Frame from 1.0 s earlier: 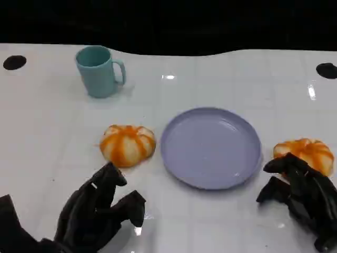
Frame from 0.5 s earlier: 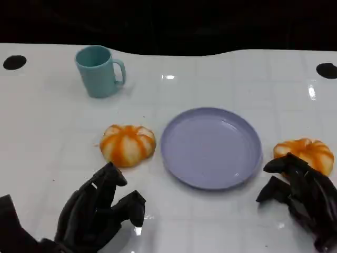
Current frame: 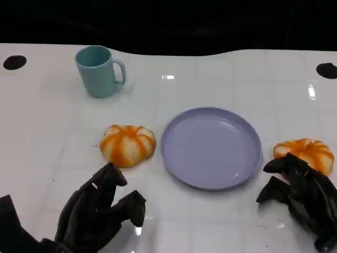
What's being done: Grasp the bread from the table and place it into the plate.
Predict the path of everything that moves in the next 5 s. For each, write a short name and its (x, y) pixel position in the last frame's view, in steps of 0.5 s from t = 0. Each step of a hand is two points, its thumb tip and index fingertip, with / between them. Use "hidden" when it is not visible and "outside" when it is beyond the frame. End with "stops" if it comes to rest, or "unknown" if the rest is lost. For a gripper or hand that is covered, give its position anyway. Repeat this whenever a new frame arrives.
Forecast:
orange striped bread: (128, 146) (128, 146) (128, 146) (128, 146) (128, 146) (128, 146) (128, 146) (130, 146) (131, 145) (132, 135) (143, 104)
left robot hand: (138, 225)/(125, 184) (156, 194)/(139, 157) (143, 181)/(145, 123) (127, 170)/(145, 104) (128, 165)/(151, 103) (125, 161)/(143, 114) (127, 161)/(145, 114) (130, 160)/(143, 123) (132, 158)/(141, 129) (132, 149)/(139, 119) (143, 121)/(148, 90)

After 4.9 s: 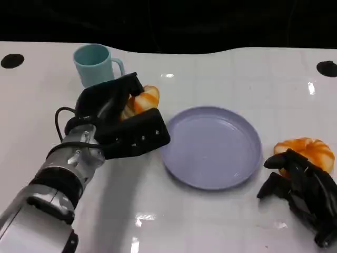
orange striped bread: (137, 106) (166, 97) (193, 105) (210, 126) (212, 129) (213, 130) (211, 124) stops
left robot hand: (138, 122)/(141, 92) (165, 116)/(173, 82) (190, 124)/(202, 90) (205, 143)/(221, 113) (206, 146)/(223, 116) (202, 144)/(224, 104) (204, 129)/(217, 87) (195, 125)/(206, 82) (167, 138)/(181, 96) (154, 190)/(142, 152) (140, 215)/(122, 175)

